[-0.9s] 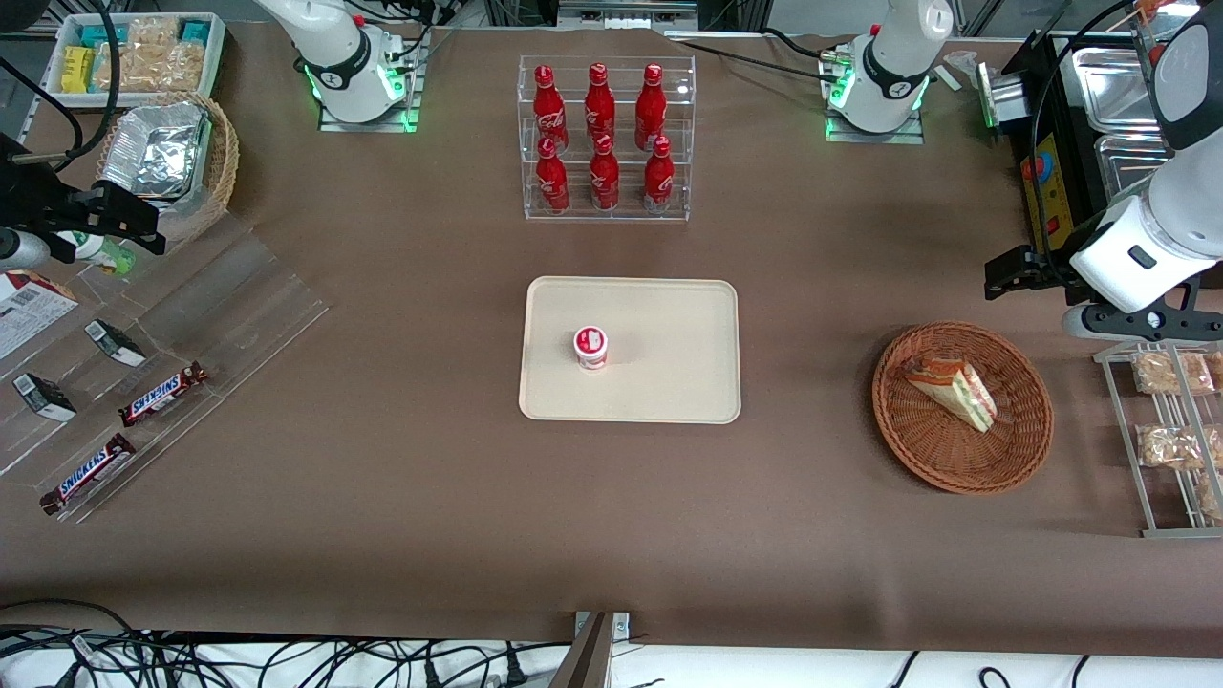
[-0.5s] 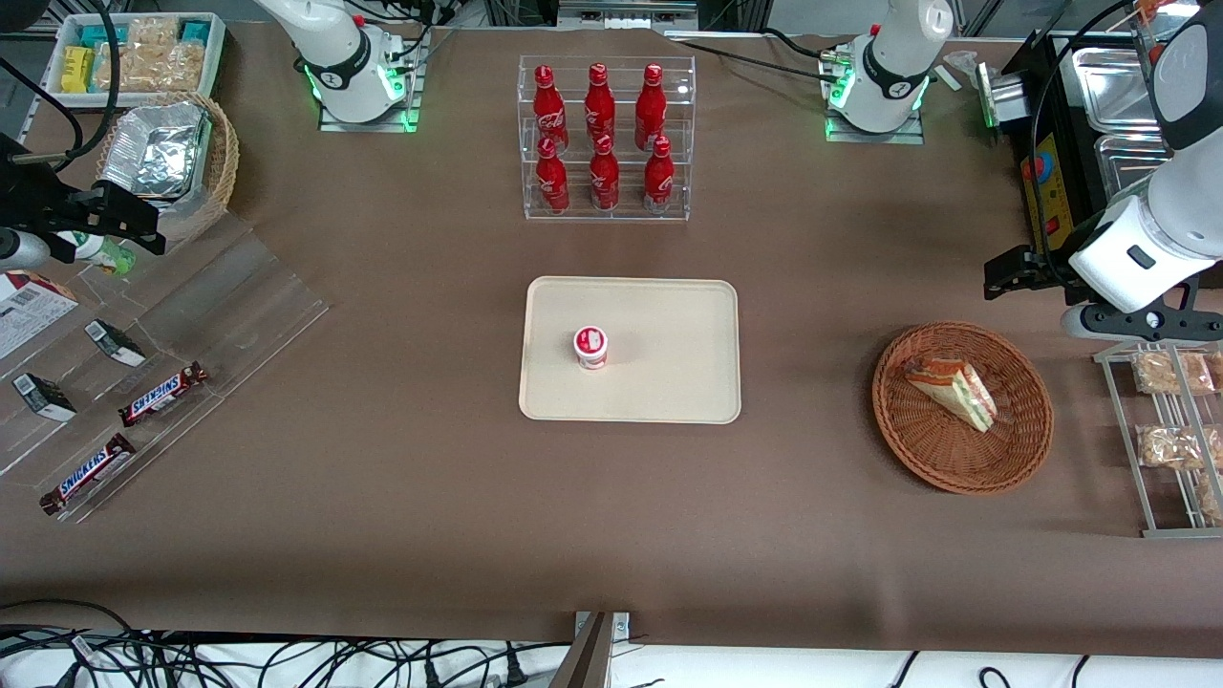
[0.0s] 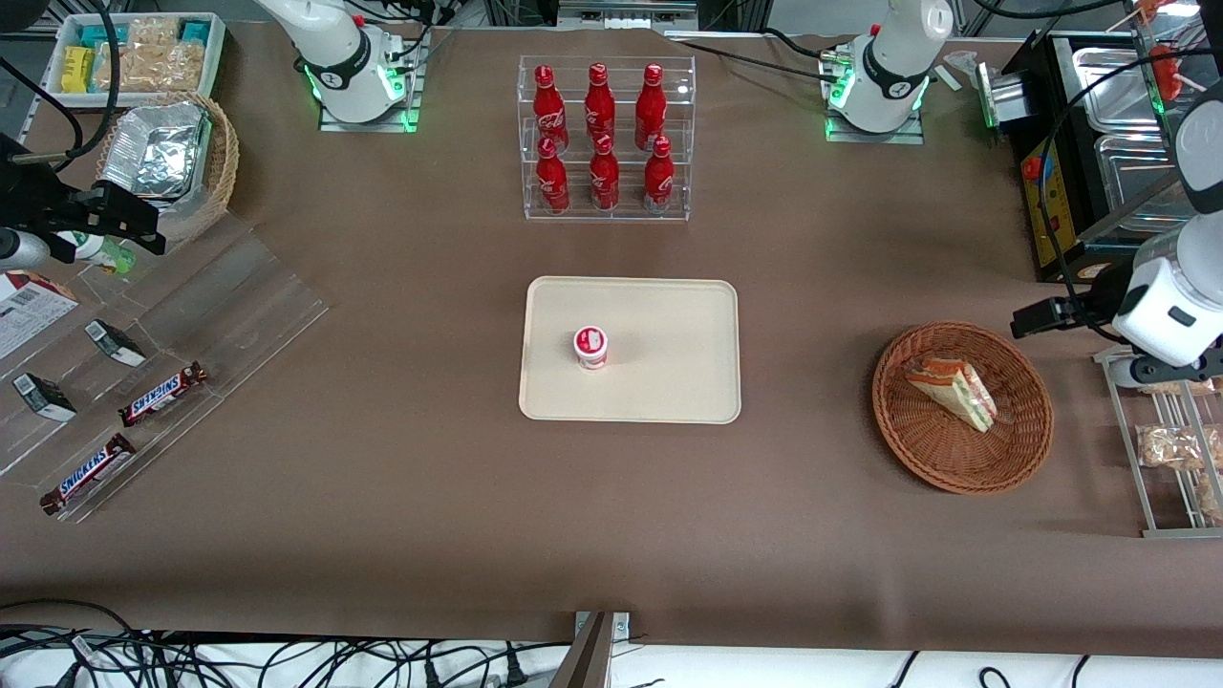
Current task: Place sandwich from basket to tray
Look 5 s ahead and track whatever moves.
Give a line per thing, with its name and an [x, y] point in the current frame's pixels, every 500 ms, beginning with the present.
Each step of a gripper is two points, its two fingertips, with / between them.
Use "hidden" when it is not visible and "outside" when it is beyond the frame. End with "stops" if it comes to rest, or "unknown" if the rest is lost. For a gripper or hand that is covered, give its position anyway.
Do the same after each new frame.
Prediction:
wrapped triangular sandwich: [957, 392] [957, 392] [957, 392] [957, 392] [957, 392] [957, 392] [966, 393] [988, 393] [985, 374] [902, 350] [817, 338]
gripper: [1016, 333]/[1084, 323] [991, 377]/[1042, 348] [964, 389]/[1003, 355] [945, 399]/[980, 364] [933, 402]/[966, 368] [934, 396]/[958, 374] [946, 395]/[958, 384] [977, 386]/[986, 378] [974, 364]/[984, 357] [901, 336]/[913, 333] [808, 309]/[820, 310]

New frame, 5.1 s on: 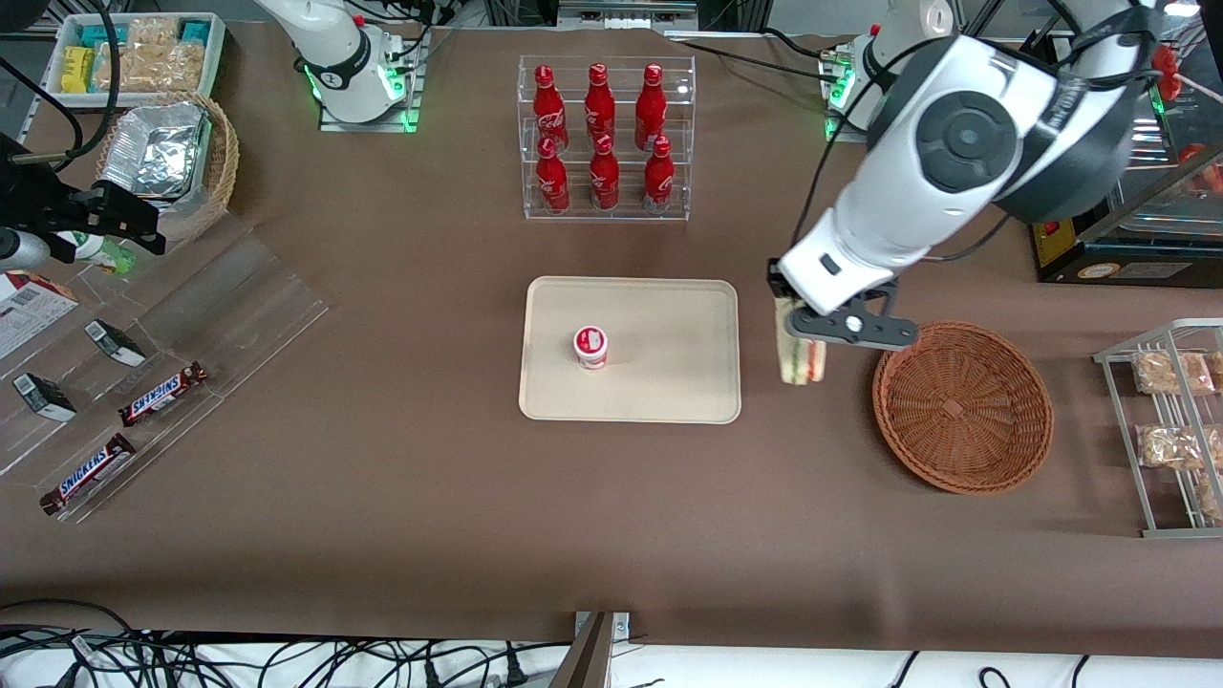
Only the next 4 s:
wrapped triangular sandwich: [799, 336] [734, 335] [699, 339] [690, 344] stops
gripper: [791, 302]/[803, 303] [726, 299]/[737, 302] [694, 314]/[704, 316] [684, 322]/[694, 324] [681, 328]/[690, 329] [668, 328]/[703, 332] [702, 354]/[761, 350] [800, 365]/[865, 350] [868, 349]/[936, 340]

